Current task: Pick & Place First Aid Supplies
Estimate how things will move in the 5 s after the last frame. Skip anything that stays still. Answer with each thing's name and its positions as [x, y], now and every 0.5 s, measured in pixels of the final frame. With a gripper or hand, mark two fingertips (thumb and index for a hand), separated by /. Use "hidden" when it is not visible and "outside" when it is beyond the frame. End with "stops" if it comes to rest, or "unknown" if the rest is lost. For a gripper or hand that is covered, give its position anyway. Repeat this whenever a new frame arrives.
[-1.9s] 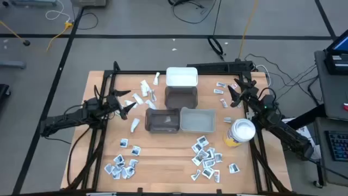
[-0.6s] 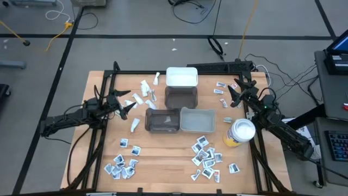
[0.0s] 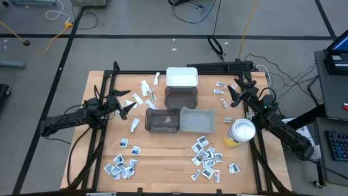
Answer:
robot's left gripper: [131, 91]/[137, 102] [131, 91]/[137, 102] [131, 90]/[137, 102] [125, 85]/[131, 96] [116, 75]/[123, 83] [120, 88]/[129, 91] [125, 103]/[136, 103] [125, 113]/[137, 116] [120, 116]/[133, 119] [118, 117]/[130, 121] [123, 120]/[135, 124]

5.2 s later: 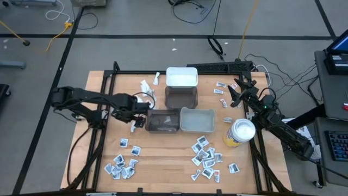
white ointment packet: [135, 125] [135, 125] [135, 125] [134, 125] [134, 125] hidden hidden hidden hidden hidden [141, 112]
robot's left gripper: [125, 121]/[136, 126] [126, 122]/[137, 128] [128, 125]/[138, 130] [125, 124]/[135, 130] [127, 126]/[134, 131] [131, 130]/[132, 131] [129, 125]/[129, 125] [133, 121]/[133, 121] [140, 119]/[140, 119] [144, 119]/[144, 119] [138, 122]/[138, 122]

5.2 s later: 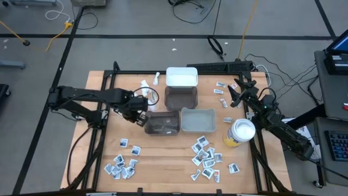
white ointment packet: [141, 112] [143, 109] [160, 110] [164, 115] [166, 121] stops
robot's left gripper: [136, 120]/[136, 120] [138, 119]/[138, 119] [155, 117]/[155, 117] [157, 120]/[157, 120] [161, 123]/[161, 123] [160, 124]/[162, 127] [158, 120]/[164, 128] [156, 112]/[162, 120] [151, 107]/[158, 113] [146, 92]/[154, 95] [144, 89]/[152, 91]

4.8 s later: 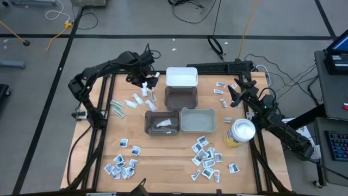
green and white packet: [153, 95] [153, 95] [153, 95] [153, 95] [153, 94] [152, 94] [152, 95] [151, 95] hidden hidden [164, 124]
robot's left gripper: [143, 88]/[151, 89] [146, 91]/[154, 92] [150, 94]/[158, 95] [152, 95]/[157, 95] [154, 94]/[154, 94] [152, 92]/[152, 92] [141, 91]/[142, 91] [149, 98]/[149, 98] [156, 115]/[156, 115] [162, 123]/[162, 123] [165, 119]/[164, 123]

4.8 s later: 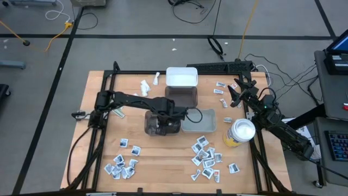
human hand: outside outside outside outside [121, 195]/[109, 194] [126, 195]/[113, 195] [128, 193]/[115, 192] [128, 189]/[116, 188] [127, 189]/[115, 187] [125, 188]/[113, 186] [120, 194]/[108, 193]
robot's left gripper: [165, 121]/[164, 122] [164, 115]/[163, 123] [156, 100]/[161, 107] [146, 89]/[154, 92] [146, 77]/[154, 80] [149, 71]/[157, 73] [151, 75]/[158, 78] [155, 76]/[161, 78] [156, 75]/[159, 76] [156, 75]/[156, 75] [155, 71]/[155, 71]

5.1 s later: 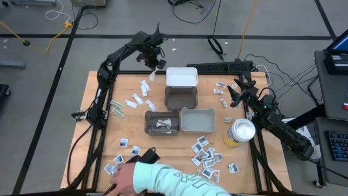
white ointment packet: [153, 75] [153, 79] [162, 103] [162, 120] [160, 122] stops
human hand: [119, 195]/[107, 195] [130, 195]/[122, 193] outside outside outside outside outside outside outside outside outside
robot's left gripper: [154, 70]/[154, 70] [156, 76]/[156, 76] [168, 101]/[168, 101] [168, 118]/[168, 118] [164, 119]/[164, 119] [164, 121]/[164, 123] [164, 117]/[164, 127] [163, 112]/[165, 121] [153, 100]/[159, 106] [142, 96]/[151, 99] [142, 96]/[152, 97]

